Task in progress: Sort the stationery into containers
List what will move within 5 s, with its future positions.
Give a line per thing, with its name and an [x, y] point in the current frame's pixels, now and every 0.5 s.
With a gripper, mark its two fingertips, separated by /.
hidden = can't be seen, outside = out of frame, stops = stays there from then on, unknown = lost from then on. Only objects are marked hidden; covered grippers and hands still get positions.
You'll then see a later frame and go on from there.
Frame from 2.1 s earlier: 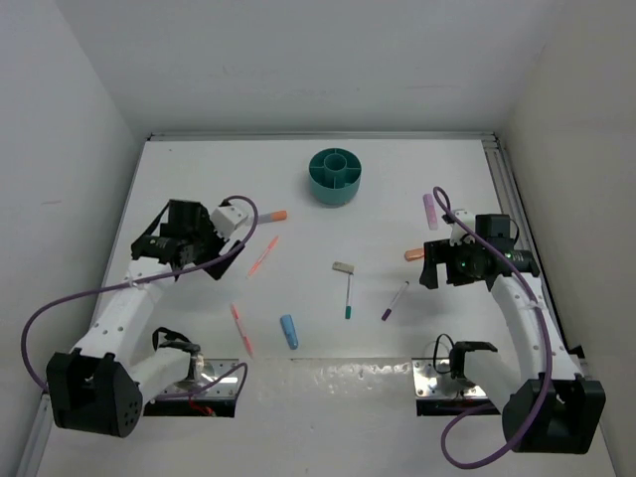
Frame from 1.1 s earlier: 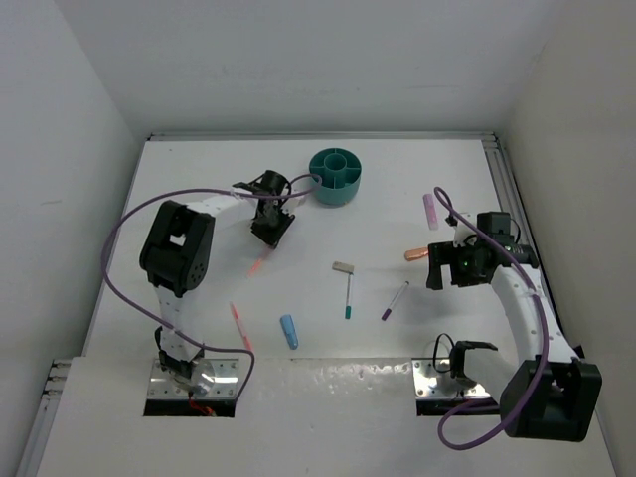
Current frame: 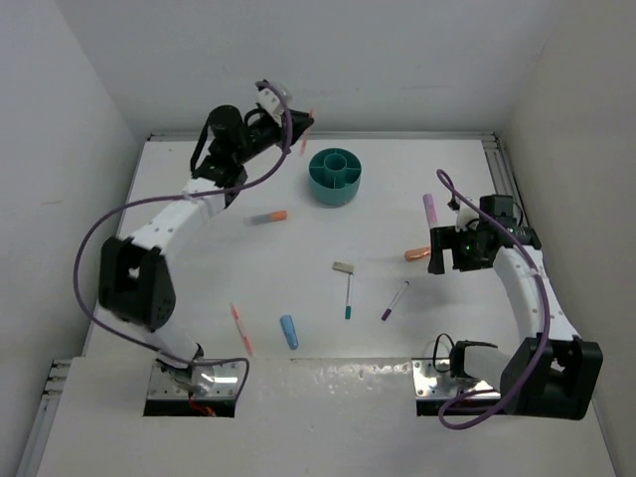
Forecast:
orange pen: [307, 132] [338, 134] [339, 136] [335, 159] stops
orange pen: [241, 330] [241, 330] [241, 330] [241, 330] [241, 330] [241, 330] [241, 330] [242, 330] [245, 329] [287, 211] [310, 183]
left gripper: [311, 123]/[313, 119] [340, 123]/[342, 119] [341, 126]/[343, 122] [334, 153]/[338, 147] [286, 216]/[302, 199] [222, 324]/[247, 310] [228, 331]/[245, 321] [236, 330]/[246, 324] [241, 329]/[246, 326] [279, 217]/[281, 212] [306, 194]/[307, 190]
right gripper: [428, 270]/[442, 274] [431, 266]/[445, 268] [432, 265]/[446, 266] [432, 261]/[446, 262] [430, 263]/[447, 265] [425, 278]/[446, 280] [426, 279]/[447, 281] [427, 270]/[448, 272] [430, 240]/[453, 246] [396, 189]/[424, 204] [343, 159]/[368, 173]

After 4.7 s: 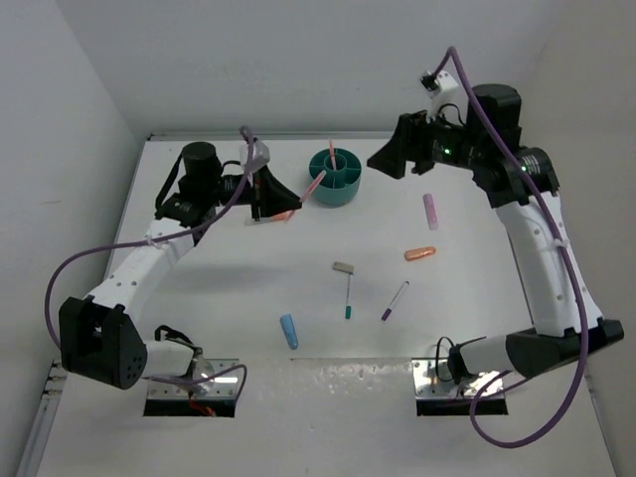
orange pen: [305, 196] [313, 174] [316, 175] [330, 153] [341, 144] [342, 149] [336, 157] stops
grey highlighter with orange cap: [266, 218] [266, 218] [266, 218] [266, 218] [266, 218] [266, 218] [266, 218] [266, 218] [286, 203] [309, 185] [311, 183]
left gripper: [299, 208]/[301, 203] [310, 185]/[311, 181] [316, 185]/[317, 181] [297, 185]/[308, 178] [247, 191]/[260, 176] [243, 211]/[257, 194] [256, 212]/[272, 206] [258, 220]/[271, 218] [281, 208]/[290, 204] [307, 193]/[313, 186] [311, 191]/[315, 184]
right gripper: [368, 163]/[399, 179] [326, 157]/[347, 169] [316, 152]/[326, 159] [330, 128]/[336, 134] [342, 126]/[348, 131] [342, 134]/[349, 139] [330, 147]/[342, 153] [347, 130]/[362, 144] [340, 147]/[352, 162] [328, 171]/[338, 185] [330, 176]/[344, 187]

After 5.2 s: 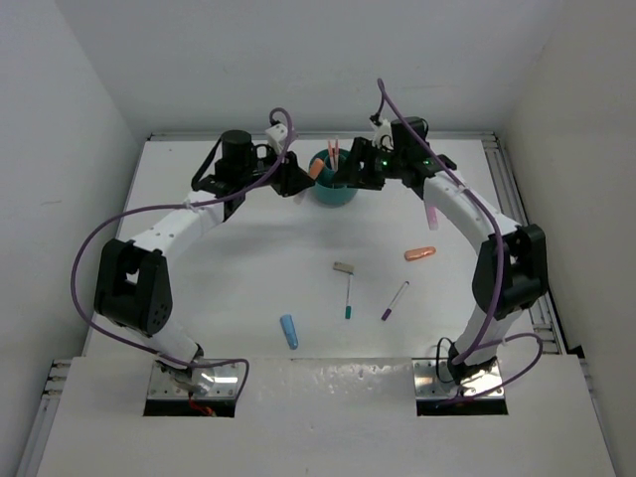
grey highlighter with orange cap: [309, 181] [317, 187] [328, 176] [341, 163] [354, 162] [352, 171] [351, 179] stops
left gripper: [309, 189]/[313, 182] [317, 194]/[322, 187] [307, 202]/[321, 191] [292, 208]/[314, 195] [276, 212]/[298, 201] [273, 224]/[296, 215] [265, 248]/[290, 243] [260, 286]/[287, 264] [267, 319]/[298, 272] [276, 314]/[304, 268] [289, 293]/[303, 242]
right gripper: [333, 179]/[350, 188] [320, 171]/[337, 180] [329, 159]/[340, 165] [343, 147]/[351, 153] [355, 148]/[363, 154] [351, 156]/[360, 162] [361, 156]/[375, 163] [388, 180]/[407, 186] [410, 229]/[430, 233] [420, 232]/[439, 233] [422, 207]/[443, 205]

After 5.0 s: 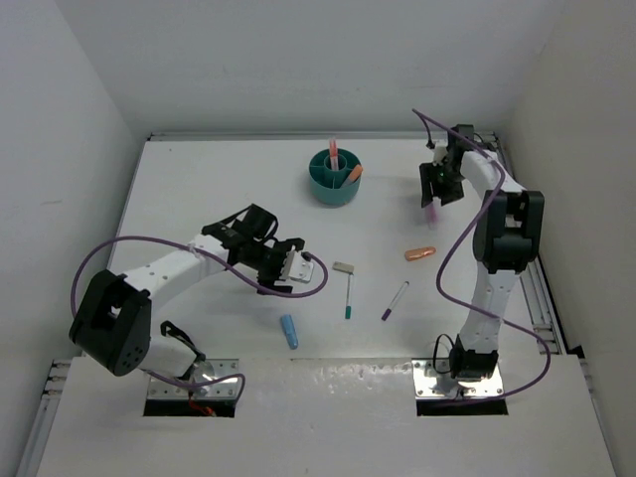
pink highlighter: [430, 212] [430, 212] [429, 211] [391, 195] [333, 201] [325, 205] [324, 206] [328, 200] [340, 178] [347, 172] [349, 176]
left gripper: [289, 292]/[303, 241] [289, 286]/[298, 236] [260, 274]/[285, 265] [273, 223]/[299, 211] [293, 185]/[311, 176] [301, 191]/[319, 181] [307, 193]/[322, 183] [323, 191]/[328, 185] [337, 172]/[344, 166] [345, 168]/[354, 162] [342, 177]/[356, 167]
right gripper: [422, 207]/[443, 205] [424, 216]/[441, 213] [426, 220]/[436, 217] [388, 207]/[397, 205] [332, 214]/[342, 216] [323, 218]/[334, 220] [322, 219]/[333, 221] [333, 214]/[345, 217] [372, 194]/[390, 198] [387, 186]/[409, 191] [386, 192]/[408, 197]

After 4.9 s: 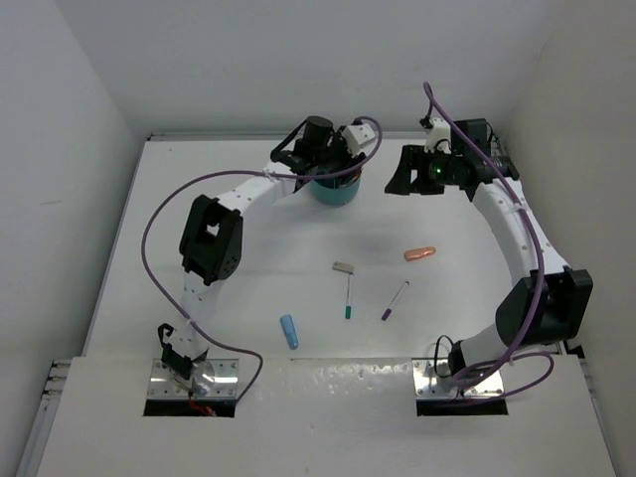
blue correction tape: [289, 332] [289, 332] [289, 332] hidden hidden hidden [324, 200] [327, 153] [329, 155] [326, 169] [322, 183]
left gripper: [347, 175]/[359, 166] [311, 191]/[336, 178] [283, 308]/[313, 277] [285, 345]/[318, 315] [285, 351]/[313, 333] [289, 343]/[301, 337] [317, 227]/[324, 221] [327, 156]/[332, 148] [329, 157]/[335, 151] [324, 170]/[331, 163] [314, 186]/[329, 171]
right gripper: [385, 190]/[407, 195] [394, 207]/[413, 210] [409, 239]/[428, 234] [415, 248]/[434, 241] [417, 248]/[438, 242] [418, 248]/[439, 242] [424, 246]/[444, 242] [426, 242]/[447, 240] [427, 243]/[448, 242] [427, 243]/[449, 242] [433, 244]/[454, 241]

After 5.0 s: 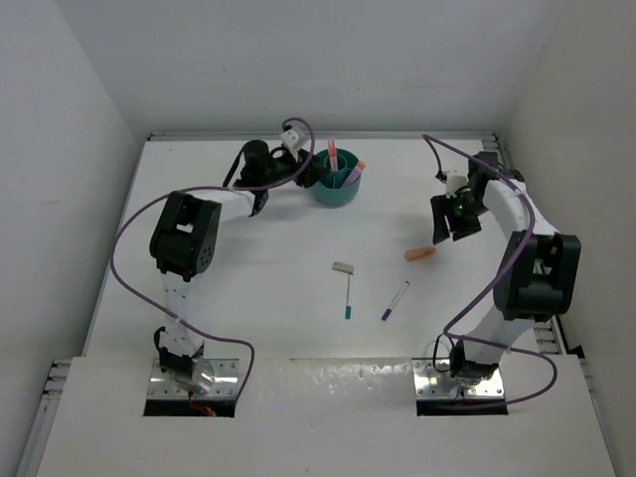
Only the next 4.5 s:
orange correction tape: [419, 253] [419, 253] [418, 252] [404, 242] [369, 237] [356, 252] [354, 253] [352, 252] [327, 199] [335, 156]
left gripper: [314, 185]/[330, 170] [317, 208]/[316, 188] [301, 232]/[303, 213] [289, 239]/[292, 233] [311, 247]/[314, 222] [337, 261]/[345, 236] [348, 265]/[356, 246] [351, 257]/[356, 250] [322, 204]/[324, 197] [331, 162]/[334, 154]
right gripper: [433, 243]/[454, 241] [429, 249]/[443, 241] [423, 259]/[436, 250] [414, 252]/[420, 247] [380, 251]/[386, 245] [368, 267]/[374, 261] [366, 267]/[372, 261] [367, 264]/[374, 259] [390, 206]/[410, 202] [401, 204]/[418, 206]

